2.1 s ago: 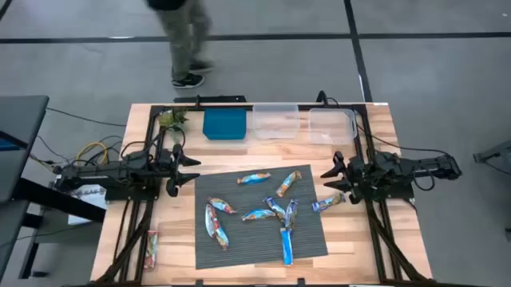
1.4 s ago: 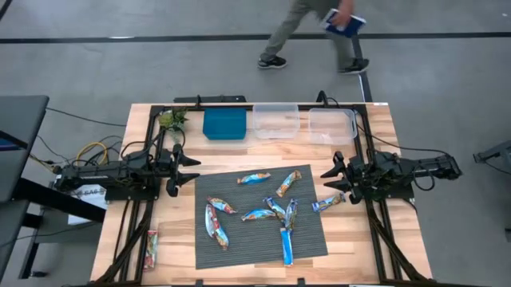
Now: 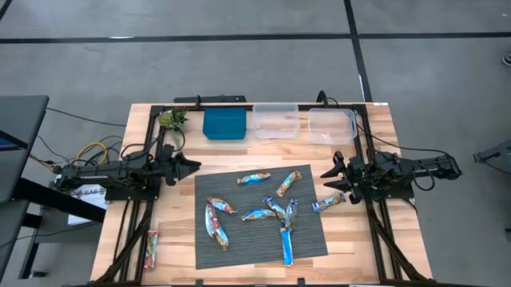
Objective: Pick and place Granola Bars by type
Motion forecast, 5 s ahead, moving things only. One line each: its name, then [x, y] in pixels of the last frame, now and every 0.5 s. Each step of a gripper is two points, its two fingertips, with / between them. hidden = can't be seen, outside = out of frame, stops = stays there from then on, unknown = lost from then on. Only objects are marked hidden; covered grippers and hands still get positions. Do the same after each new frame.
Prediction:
light blue granola bar: [254, 178] [254, 178] [254, 178] [254, 178] [259, 172] [267, 163] [275, 153] [251, 124] [230, 120] [228, 123] [230, 126]
robot's left gripper: [201, 163]/[200, 167] [201, 151]/[201, 155] [232, 160]/[236, 166] [249, 175]/[252, 182] [244, 172]/[247, 180] [244, 178]/[245, 183] [267, 163]/[268, 164] [246, 120]/[246, 121] [217, 128]/[218, 129] [220, 128]/[221, 129] [221, 127]/[225, 132]
robot's right gripper: [324, 184]/[321, 178] [324, 184]/[321, 177] [322, 179]/[320, 172] [324, 173]/[321, 168] [316, 174]/[316, 168] [309, 175]/[310, 169] [308, 171]/[309, 167] [306, 163]/[308, 158] [307, 159]/[309, 154] stops

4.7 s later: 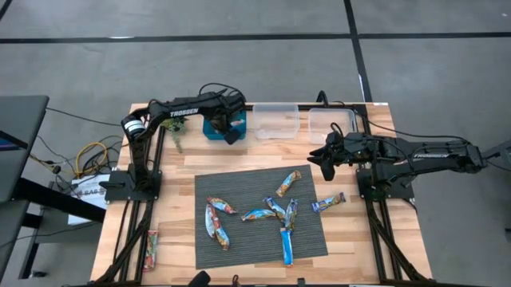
light blue and orange granola bar: [288, 183] [288, 183] [288, 183] [288, 183] [287, 183] [284, 183] [272, 146] [263, 120] [263, 116] [264, 108] [255, 107]
robot's left gripper: [222, 129]/[224, 131] [221, 128]/[227, 134] [241, 127]/[244, 132] [243, 128]/[246, 133] [244, 137]/[247, 142] [244, 137]/[247, 142] [249, 128]/[253, 133] [252, 117]/[256, 122] [249, 111]/[258, 118] [250, 109]/[258, 118] [259, 107]/[266, 118]
robot's right gripper: [307, 159]/[309, 154] [307, 160]/[309, 156] [305, 177]/[306, 171] [296, 183]/[295, 177] [289, 186]/[287, 180] [286, 180]/[285, 179] [268, 139]/[268, 138] [265, 120]/[265, 120] [265, 120]/[265, 120] [266, 111]/[266, 111] [261, 122]/[261, 122]

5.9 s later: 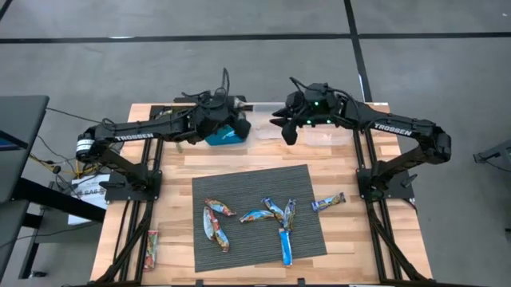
light blue and orange granola bar: [238, 104] hidden hidden [228, 123] stops
bright blue granola bar: [286, 247] [286, 247] [286, 247] [286, 247] [286, 247] [286, 247] [286, 247] [284, 248] [281, 250] hidden [232, 204]
robot's left gripper: [238, 104]/[239, 104] [225, 106]/[227, 107] [221, 113]/[229, 117] [237, 143]/[240, 150] [232, 177]/[234, 183] [218, 184]/[218, 188] [208, 199]/[208, 201] [203, 213]/[202, 216] [202, 214]/[201, 216] [209, 202]/[209, 204] [215, 184]/[216, 190]
robot's right gripper: [271, 122]/[273, 116] [278, 124]/[281, 119] [278, 128]/[281, 122] [290, 160]/[290, 154] [303, 202]/[305, 197] [293, 230]/[297, 226] [285, 239]/[290, 236] [286, 245]/[292, 242] [281, 250]/[285, 248] [262, 245]/[262, 244] [231, 206]/[231, 206]

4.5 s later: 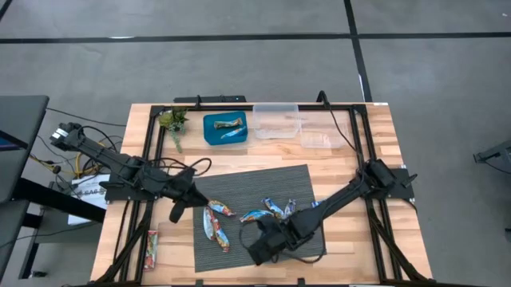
bright blue granola bar: hidden [232, 204] [219, 181] [215, 169] [213, 148] [217, 125] [222, 126] [223, 129] stops
robot's left gripper: [209, 202]/[209, 204] [215, 184]/[216, 190] [219, 171]/[220, 177] [219, 167]/[220, 169] [216, 143]/[217, 143] [219, 113]/[221, 113] [221, 107]/[229, 109] [237, 138]/[239, 146] [227, 175]/[228, 184] [224, 188]/[225, 197] [221, 199]/[220, 208]
robot's right gripper: [262, 245]/[262, 244] [231, 206]/[231, 206] [217, 183]/[217, 183] [216, 179]/[217, 178] [247, 171]/[251, 165] [267, 138]/[271, 131] [270, 136]/[273, 129] [270, 185]/[270, 177] [270, 217]/[269, 210] [261, 219]/[261, 213] [263, 215]/[263, 212]

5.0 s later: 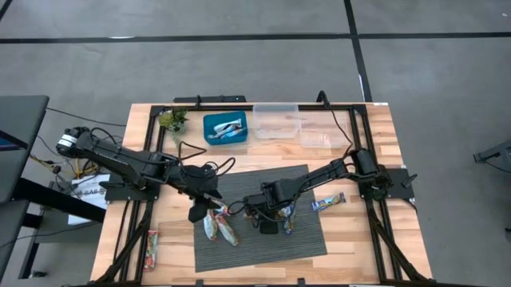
light blue granola bar: [258, 215] [248, 209] [244, 154] [238, 121] [233, 124] [233, 129] stops
robot's left gripper: [221, 199]/[220, 208] [228, 188]/[228, 197] [204, 127]/[210, 133] [198, 120]/[205, 123] [200, 124]/[207, 127] [207, 134]/[212, 139] [227, 162]/[228, 171] [231, 189]/[230, 197] [231, 185]/[232, 192] [231, 181]/[233, 189] [231, 180]/[233, 188]
robot's right gripper: [263, 215]/[263, 212] [253, 207]/[253, 207] [247, 146]/[247, 146] [241, 122]/[241, 122] [238, 123]/[239, 120] [246, 135]/[248, 128] [285, 176]/[290, 171] [318, 200]/[321, 194] [328, 208]/[328, 201] [329, 208]/[329, 201] [325, 204]/[325, 204]

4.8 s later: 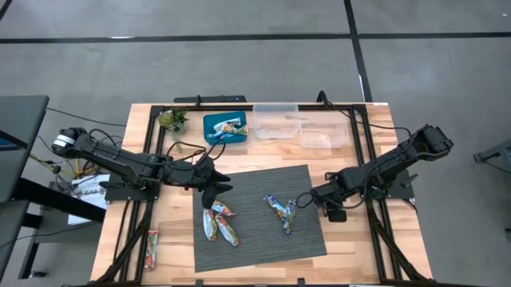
dark blue granola bar: hidden [306, 194] [315, 145] [318, 127] [316, 130] stops
robot's left gripper: [231, 180]/[233, 188] [235, 178]/[236, 185] [238, 155]/[240, 161] [235, 149]/[238, 155] [237, 153]/[239, 160] [227, 186]/[227, 194] [220, 196]/[220, 205] [218, 198]/[218, 206] [218, 197]/[219, 206] [229, 189]/[230, 197] [233, 163]/[236, 170]
robot's right gripper: [329, 205]/[329, 201] [303, 199]/[303, 199] [304, 138]/[304, 138] [324, 128]/[325, 128] [310, 134]/[314, 132] [292, 182]/[296, 178] [278, 208]/[281, 204] [275, 209]/[278, 204] [274, 210]/[274, 209] [270, 174]/[270, 174] [317, 130]/[317, 130]

